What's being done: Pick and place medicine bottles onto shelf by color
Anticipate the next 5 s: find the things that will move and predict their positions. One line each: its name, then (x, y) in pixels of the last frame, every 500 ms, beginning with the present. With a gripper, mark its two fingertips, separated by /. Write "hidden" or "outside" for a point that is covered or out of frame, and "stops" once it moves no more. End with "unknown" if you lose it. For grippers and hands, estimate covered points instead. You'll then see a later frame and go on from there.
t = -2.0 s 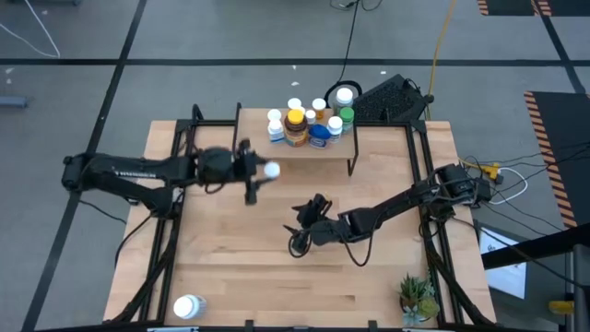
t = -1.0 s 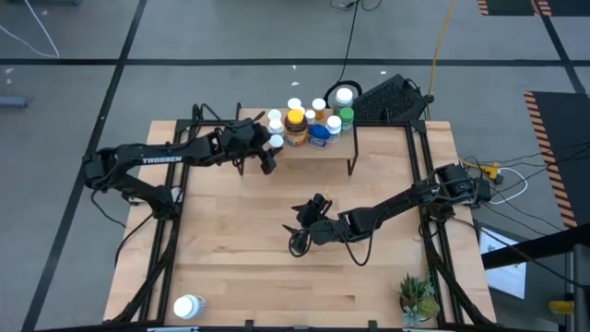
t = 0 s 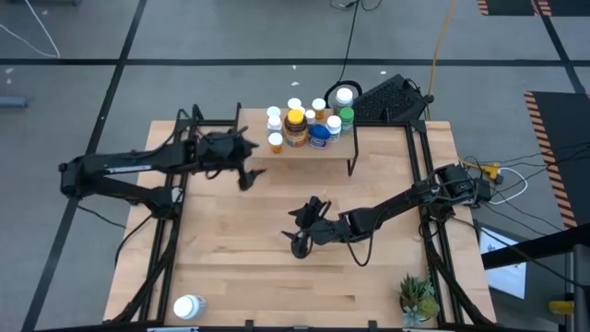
large white medicine bottle: (190, 306) (190, 306) (190, 306) (190, 305) (189, 300) (220, 274) (233, 249) (243, 235) (254, 224) (262, 243) (270, 251)
robot's left gripper: (260, 146)/(267, 169) (222, 209)/(221, 234) (202, 256)/(192, 281) (191, 288)/(178, 317) (192, 283)/(183, 311) (221, 264)/(218, 280) (233, 240)/(235, 255) (241, 223)/(246, 237) (253, 212)/(261, 226) (259, 227)/(258, 249) (275, 242)/(271, 264)
robot's right gripper: (281, 230)/(288, 213) (262, 249)/(265, 230) (235, 260)/(236, 238) (235, 242)/(238, 222) (236, 246)/(237, 225) (237, 259)/(239, 237) (251, 236)/(258, 215) (248, 240)/(256, 218) (249, 228)/(259, 208) (256, 255)/(255, 237) (269, 267)/(262, 249)

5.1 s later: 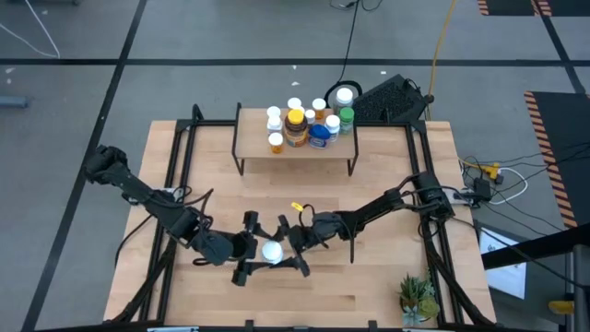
large white medicine bottle: (272, 252) (272, 250) (271, 248) (260, 206) (247, 137) (252, 121) (253, 116) stops
robot's left gripper: (278, 240)/(274, 263) (282, 239)/(278, 260) (282, 238)/(279, 257) (268, 195)/(269, 212) (249, 124)/(256, 139) (256, 104)/(263, 116) (253, 99)/(262, 114) (236, 85)/(249, 104) (248, 138)/(249, 155) (246, 162)/(246, 166) (246, 176)/(246, 176)
robot's right gripper: (269, 267)/(262, 249) (268, 265)/(261, 247) (267, 265)/(261, 246) (268, 230)/(272, 206) (301, 208)/(310, 189) (302, 208)/(311, 189) (302, 208)/(311, 190) (302, 213)/(309, 192) (325, 205)/(325, 195) (363, 194)/(363, 193) (371, 196)/(371, 195)

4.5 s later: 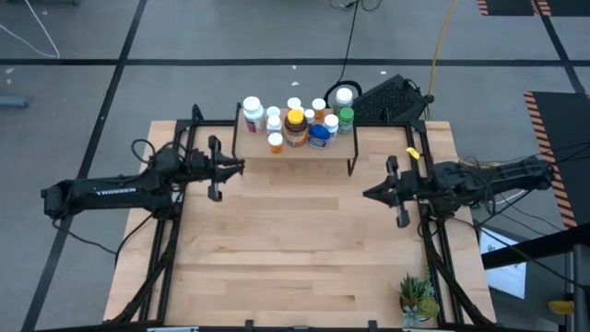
robot's left gripper: (246, 162)/(246, 166) (246, 176)/(246, 176) (244, 180)/(244, 180) (243, 171)/(243, 171) (244, 175)/(244, 175) (243, 169)/(243, 170) (235, 170)/(235, 172) (229, 178)/(229, 178) (229, 171)/(229, 173) stops
robot's right gripper: (363, 194)/(363, 193) (371, 196)/(371, 195) (374, 198)/(374, 198) (374, 189)/(374, 189) (368, 192)/(368, 192) (367, 194)/(367, 194) stops

